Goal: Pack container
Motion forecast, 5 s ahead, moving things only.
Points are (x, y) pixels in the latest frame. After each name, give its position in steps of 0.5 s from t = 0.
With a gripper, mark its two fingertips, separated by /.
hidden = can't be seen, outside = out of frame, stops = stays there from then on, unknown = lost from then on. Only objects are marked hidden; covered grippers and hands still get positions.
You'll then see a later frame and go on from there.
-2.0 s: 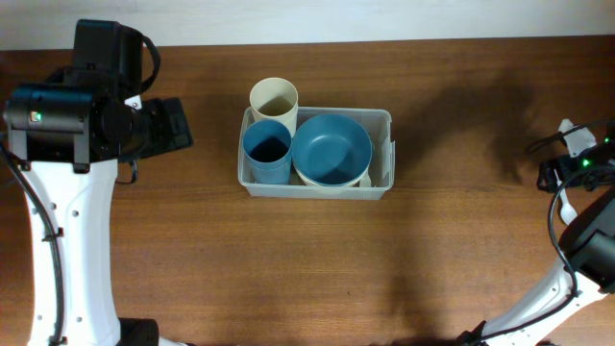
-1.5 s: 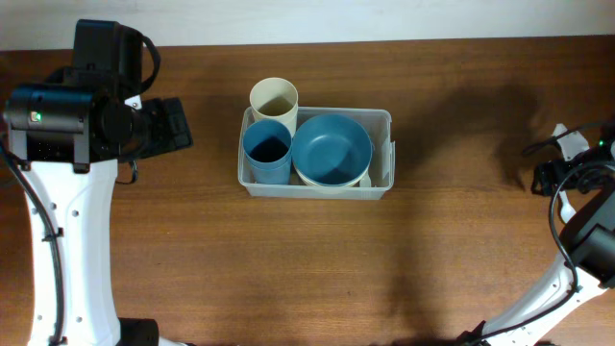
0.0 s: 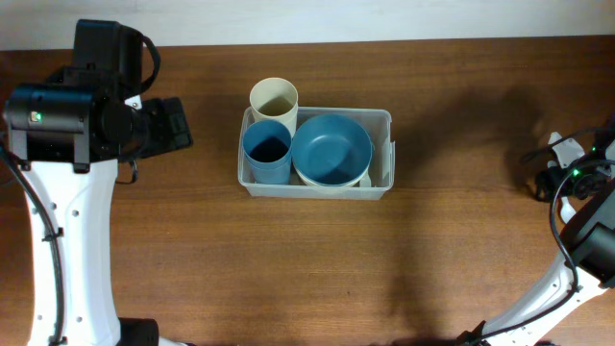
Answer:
white plastic spoon: (563, 195) (560, 182) (540, 155) (463, 95) (429, 115) (394, 135) (380, 150) (373, 161) stops
robot's right gripper: (540, 198)/(568, 194) (557, 195)/(557, 195) (549, 137)/(549, 137) (441, 90)/(442, 90) (382, 107)/(382, 107) (384, 131)/(384, 131) (379, 144)/(379, 144) (372, 140)/(382, 141) (382, 123)/(428, 129) (422, 117)/(483, 117) (456, 173)/(522, 174)

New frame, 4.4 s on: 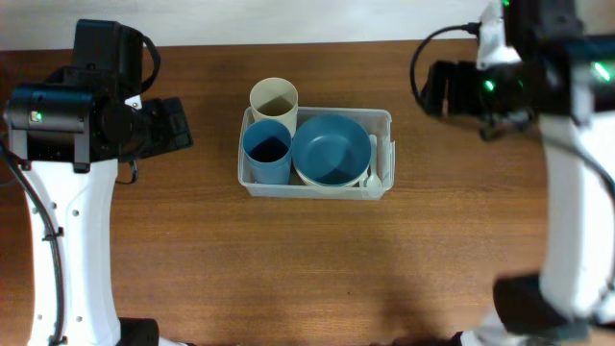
robot's right gripper: (422, 100)/(479, 105) (451, 169)/(517, 169) (460, 181)/(528, 173) (495, 191)/(571, 186) (457, 201)/(519, 196) (449, 206)/(504, 205) (448, 202)/(502, 201) (441, 205)/(493, 205) (437, 210)/(487, 210) stops

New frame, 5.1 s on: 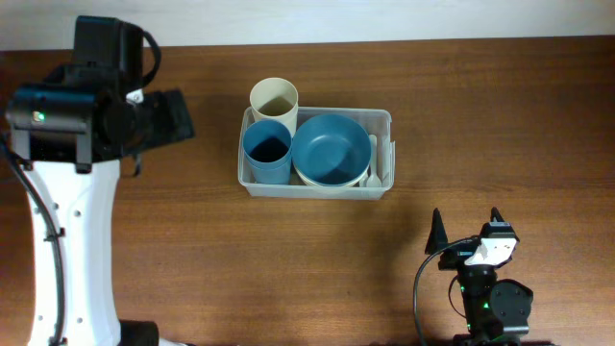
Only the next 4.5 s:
robot's left gripper: (115, 140)/(178, 122) (160, 130)/(217, 122) (152, 178)/(210, 183) (140, 198)/(198, 200) (138, 204)/(198, 206) (143, 210)/(198, 208) (153, 221)/(204, 218) stops

